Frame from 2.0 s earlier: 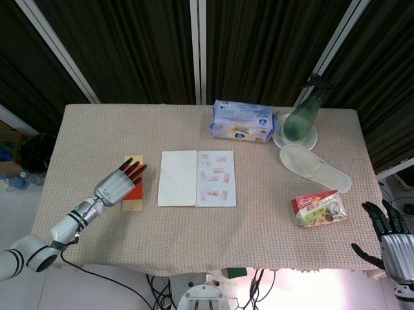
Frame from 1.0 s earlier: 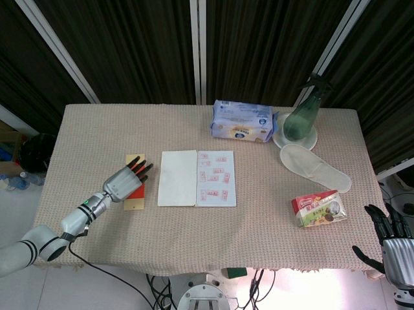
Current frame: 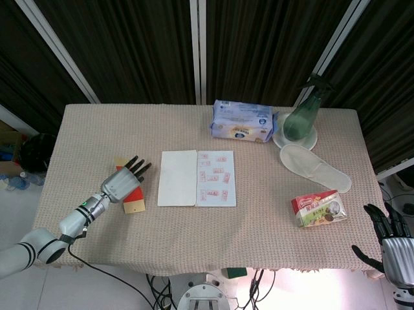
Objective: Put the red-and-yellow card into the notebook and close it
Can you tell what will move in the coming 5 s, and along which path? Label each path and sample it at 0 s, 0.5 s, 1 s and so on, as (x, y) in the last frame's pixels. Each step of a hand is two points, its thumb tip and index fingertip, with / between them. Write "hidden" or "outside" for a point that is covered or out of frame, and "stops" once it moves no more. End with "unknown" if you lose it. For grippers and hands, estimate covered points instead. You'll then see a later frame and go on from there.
red-and-yellow card: (129, 184) (140, 183) (176, 181) (208, 179) (216, 176) (213, 178) (211, 179) stops
left robot hand: (135, 183)/(144, 178) (146, 182)/(154, 176) (182, 180)/(191, 174) (214, 178)/(223, 172) (221, 176)/(230, 169) (219, 178)/(228, 172) (217, 180)/(226, 173) (213, 176)/(223, 170) (214, 176)/(223, 169) (211, 172)/(218, 164) (212, 178)/(221, 169)
right robot hand: (353, 246)/(364, 206) (354, 246)/(366, 206) (356, 244)/(368, 204) (359, 241)/(371, 200) (360, 238)/(371, 198) (360, 240)/(372, 199) (361, 241)/(373, 200) (360, 242)/(373, 201) (360, 242)/(373, 201) (359, 242)/(372, 202) (357, 242)/(369, 201)

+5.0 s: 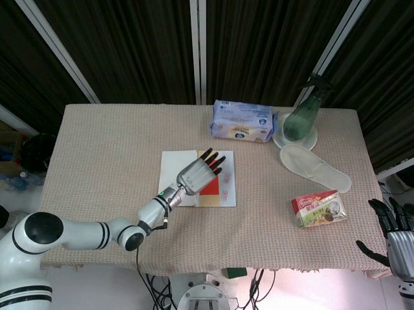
red-and-yellow card: (208, 178) (208, 178) (206, 178) (202, 178) (202, 178) (202, 177) (199, 177) stops
left robot hand: (212, 178)/(221, 169) (219, 185)/(227, 180) (216, 184)/(223, 179) (212, 183)/(219, 179) (213, 182)/(220, 177) (214, 178)/(223, 172) (205, 179)/(213, 173) (193, 190)/(202, 181) (186, 196)/(195, 186) (179, 196)/(189, 182) (171, 201)/(186, 178)

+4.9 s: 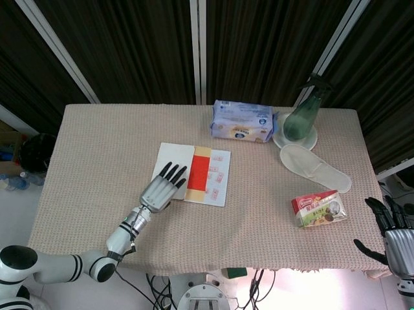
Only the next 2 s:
notebook with red stamps: (191, 174) (193, 172) (200, 173) (208, 172) (210, 175)
left robot hand: (170, 203)/(186, 180) (173, 195)/(187, 170) (182, 188)/(195, 164) (196, 188)/(211, 165) (201, 188)/(215, 164)

